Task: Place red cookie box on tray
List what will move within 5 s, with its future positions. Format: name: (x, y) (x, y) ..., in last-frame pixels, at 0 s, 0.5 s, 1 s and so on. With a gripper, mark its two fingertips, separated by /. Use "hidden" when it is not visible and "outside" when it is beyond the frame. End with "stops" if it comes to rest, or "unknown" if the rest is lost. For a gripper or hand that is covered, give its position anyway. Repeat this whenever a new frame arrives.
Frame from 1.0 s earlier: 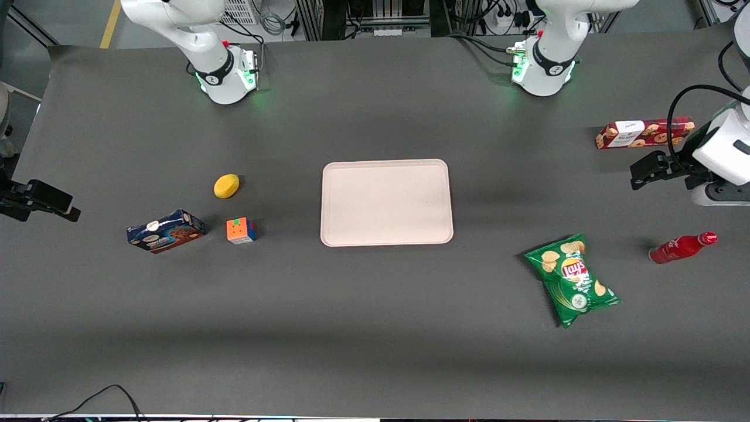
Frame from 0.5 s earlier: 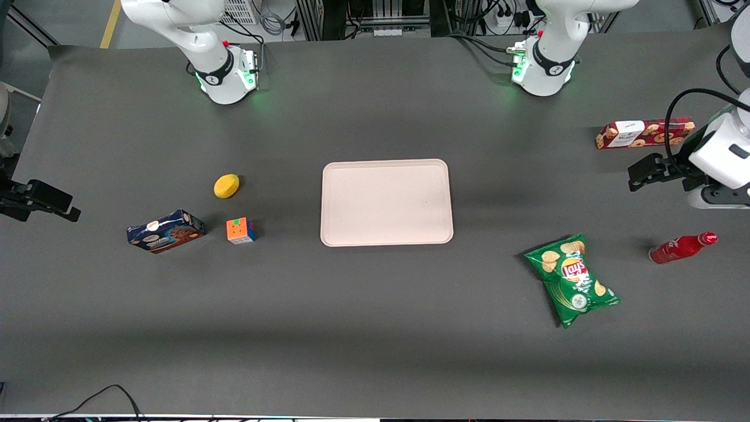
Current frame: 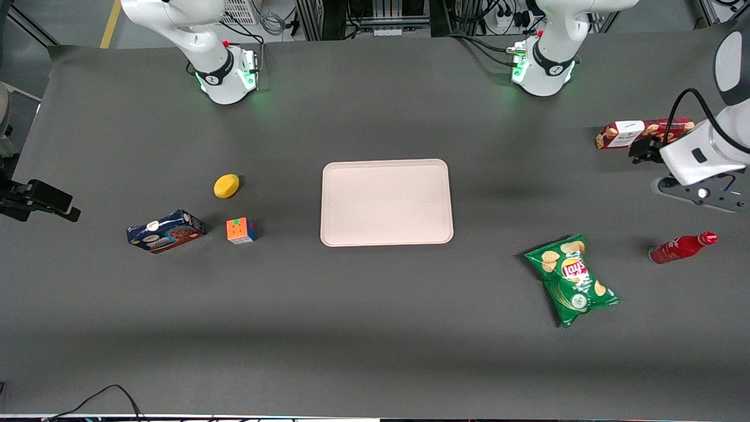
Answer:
red cookie box: (645, 134) (645, 134) (645, 134) (645, 134) (645, 134) (645, 134) (645, 134) (645, 134) (644, 133) (639, 136) (627, 154)
gripper: (637, 159)/(685, 171) (644, 115)/(681, 139) (658, 85)/(681, 114) (671, 92)/(689, 119) (667, 99)/(681, 127) (661, 99)/(673, 126) (654, 104)/(666, 130) (648, 109)/(659, 134) (645, 112)/(654, 134) (645, 124)/(648, 130) (641, 142)/(643, 145)

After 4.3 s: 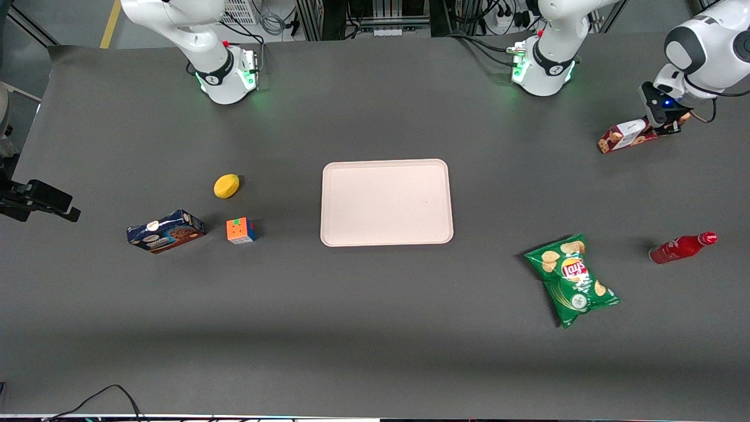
red cookie box: (643, 130) (631, 148) (618, 166) (596, 182) (519, 188) (460, 194) (445, 194) (439, 193) stops
gripper: (644, 120)/(649, 132) (645, 131)/(647, 136) (628, 163)/(631, 167) (607, 172)/(611, 175) (525, 170)/(530, 171) (453, 180)/(458, 180) (438, 186)/(442, 186) (434, 187)/(438, 187) (433, 186)/(438, 186) (425, 187)/(448, 187) (436, 210)/(469, 209)

